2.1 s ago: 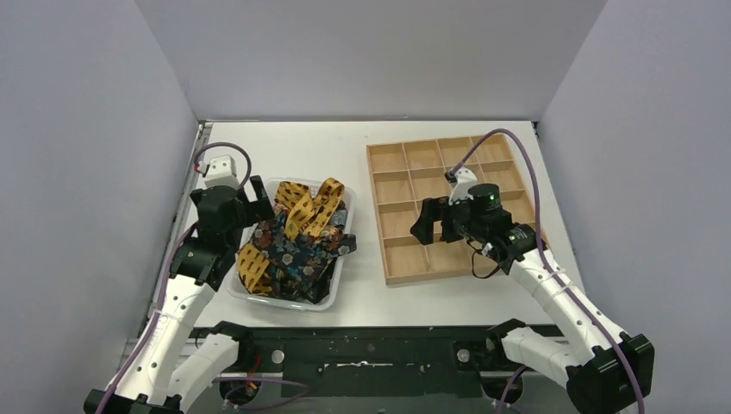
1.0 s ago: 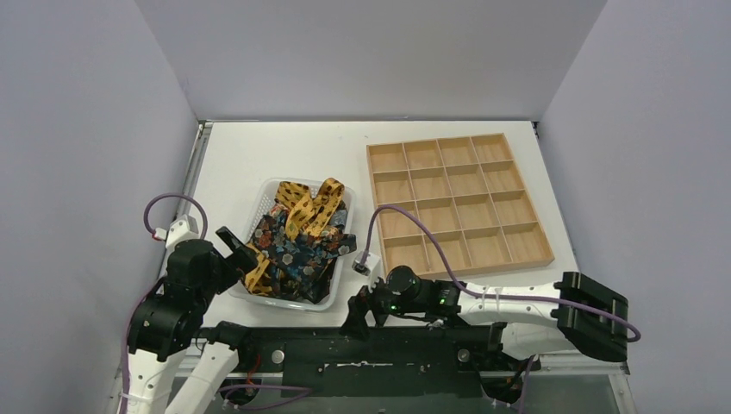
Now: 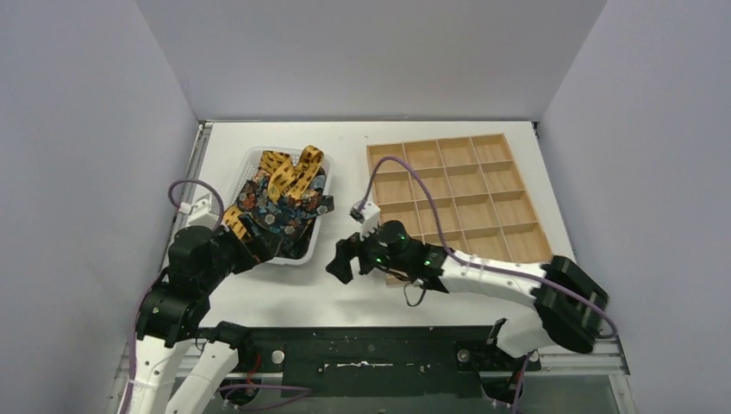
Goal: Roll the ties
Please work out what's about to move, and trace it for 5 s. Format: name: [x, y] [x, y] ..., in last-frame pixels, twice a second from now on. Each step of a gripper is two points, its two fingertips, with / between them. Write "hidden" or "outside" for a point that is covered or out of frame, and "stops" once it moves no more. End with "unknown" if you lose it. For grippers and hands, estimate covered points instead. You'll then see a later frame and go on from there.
white plastic basket: [280, 206] [267, 201] [255, 196] [238, 188] stops
wooden compartment tray: [456, 206] [456, 206] [456, 206] [456, 206] [456, 206] [466, 198] [482, 185] [487, 180] [491, 177] [494, 175] [497, 174]
dark floral tie: [280, 213] [263, 206] [247, 200] [232, 193] stops
robot's left gripper: [249, 246]/[280, 234] [346, 243]/[376, 248] [314, 224]/[346, 222] [294, 196]/[325, 194] [302, 209]/[333, 208] [288, 227]/[320, 223] [286, 230]/[318, 227] [285, 234]/[317, 230] [283, 236]/[316, 232] [279, 236]/[312, 232] [271, 229]/[306, 225]
robot's right gripper: [327, 265]/[352, 247] [425, 219]/[458, 227] [411, 233]/[442, 237] [393, 243]/[421, 243] [370, 272]/[402, 267] [395, 235]/[428, 240] [407, 221]/[439, 226] [417, 211]/[448, 216] [418, 207]/[450, 212] [423, 205]/[455, 209] [415, 192]/[447, 195]

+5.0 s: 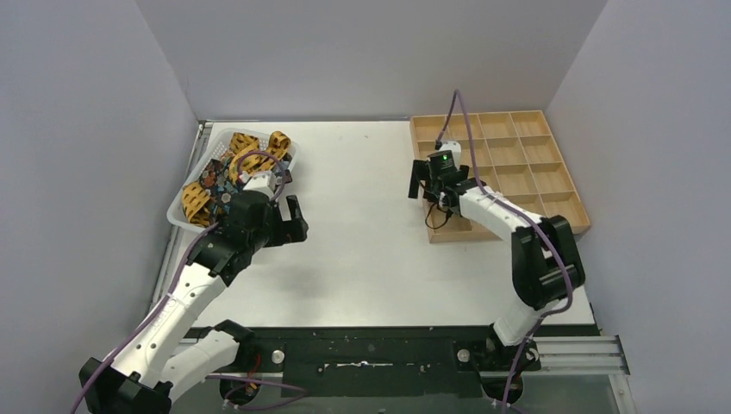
dark floral tie: [228, 192] [228, 192] [228, 192] [232, 192] [258, 198] [322, 213] [361, 258] stops
robot's left gripper: [271, 229]/[306, 225] [211, 211]/[243, 194] [216, 208]/[242, 192] [229, 203]/[234, 200] [240, 173]/[243, 172] [334, 188]/[336, 188] [365, 245]/[387, 255] [308, 240]/[339, 241] [283, 252]/[314, 244] stops
robot's right gripper: [414, 191]/[447, 194] [375, 210]/[407, 206] [373, 213]/[405, 210] [374, 215]/[406, 212] [373, 219]/[404, 217] [391, 205]/[421, 210] [419, 201]/[452, 209] [419, 232]/[452, 240] [410, 228]/[442, 236] [417, 226]/[449, 234] [418, 230]/[449, 238]

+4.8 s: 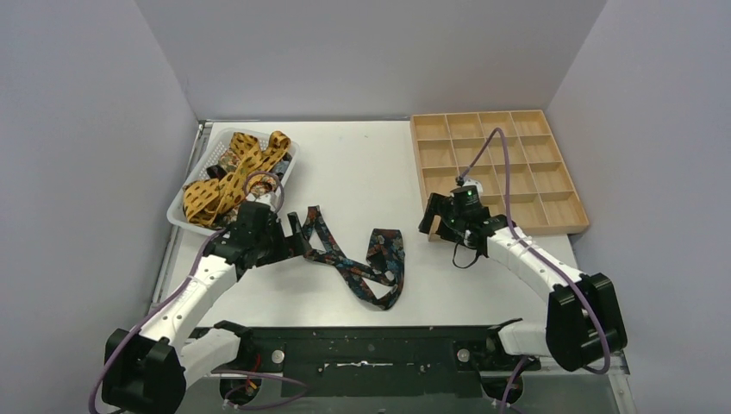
dark floral tie: [360, 261] [360, 261] [360, 261] [360, 261] [366, 259] [375, 256] [384, 253] [384, 253] [384, 253] [392, 254] [397, 259]
robot's left gripper: [279, 256]/[310, 247] [274, 251]/[303, 240] [262, 243]/[291, 230] [284, 255]/[313, 246] [282, 255]/[310, 244] [284, 247]/[310, 236] [285, 258]/[311, 246] stops
robot's right gripper: [420, 227]/[452, 236] [417, 225]/[448, 232] [410, 222]/[440, 227] [375, 257]/[405, 255] [389, 258]/[395, 256] [409, 229]/[412, 229] [436, 235]/[465, 248] [412, 250]/[447, 245] [420, 247]/[436, 242] [455, 233]/[458, 234] [470, 244]/[477, 256]

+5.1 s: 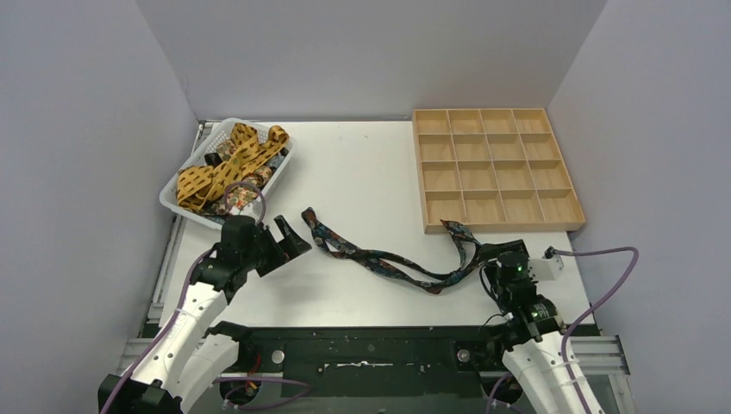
robot's left gripper: [284, 260]/[309, 245] [280, 257]/[308, 243] [277, 252]/[305, 239] [275, 253]/[303, 240] [275, 253]/[303, 241] [269, 251]/[297, 236] [267, 254]/[294, 238] [264, 257]/[291, 240] stops
robot's right gripper: [485, 246]/[493, 265] [459, 229]/[489, 243] [429, 233]/[465, 228] [459, 226]/[472, 225] [509, 231]/[518, 236] [466, 204]/[490, 219] [357, 258]/[380, 236] [356, 247]/[358, 243] [367, 227]/[369, 225] [349, 254]/[362, 239] [348, 249]/[365, 233]

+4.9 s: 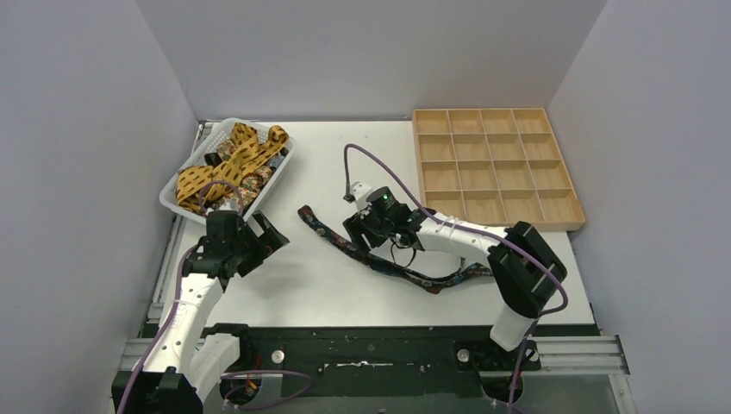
dark floral tie: [408, 264] [408, 267] [412, 275] [417, 282] [417, 282] [417, 282] [417, 282] [417, 282] [415, 282] [403, 277] [399, 276]
robot's left gripper: [261, 260]/[287, 240] [261, 256]/[286, 236] [262, 259]/[285, 238] [276, 278]/[295, 256] [284, 285]/[299, 267] [286, 282]/[299, 267] [287, 280]/[296, 270] [291, 275]/[292, 273] [290, 271]/[292, 270] [290, 266]/[291, 264] [286, 261]/[287, 260]
robot's right gripper: [354, 246]/[370, 231] [345, 254]/[353, 245] [352, 295]/[356, 279] [357, 287]/[369, 266] [362, 284]/[369, 273] [367, 274]/[370, 271] [364, 290]/[369, 282] [387, 245]/[417, 236] [459, 243]/[485, 253] [466, 247]/[471, 249] [465, 262]/[483, 274]

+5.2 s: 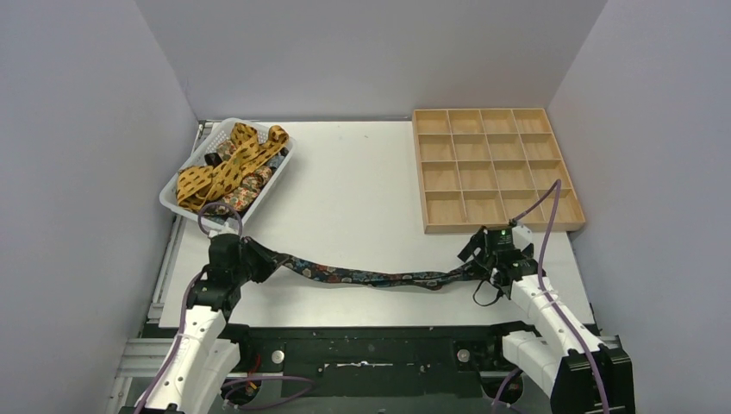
dark floral tie: [399, 276] [399, 276] [399, 277] [401, 271] [405, 264] [406, 262] [406, 264] [407, 264] [425, 258] stops
robot's left gripper: [284, 257]/[285, 256] [283, 259]/[285, 258] [283, 259]/[285, 258] [283, 259]/[285, 258] [287, 253]/[288, 252] [288, 257]/[289, 256] [272, 269]/[278, 260] [255, 266]/[273, 241] [260, 264]/[279, 241] [275, 277]/[293, 256] [280, 275]/[296, 256]
robot's right gripper: [464, 255]/[489, 274] [459, 258]/[482, 281] [462, 255]/[484, 279] [451, 264]/[466, 289] [470, 260]/[471, 263] [473, 249]/[490, 273] [491, 219]/[516, 239] [489, 243]/[507, 256] [511, 233]/[525, 249] [485, 206]/[507, 222] [354, 273]/[371, 248]

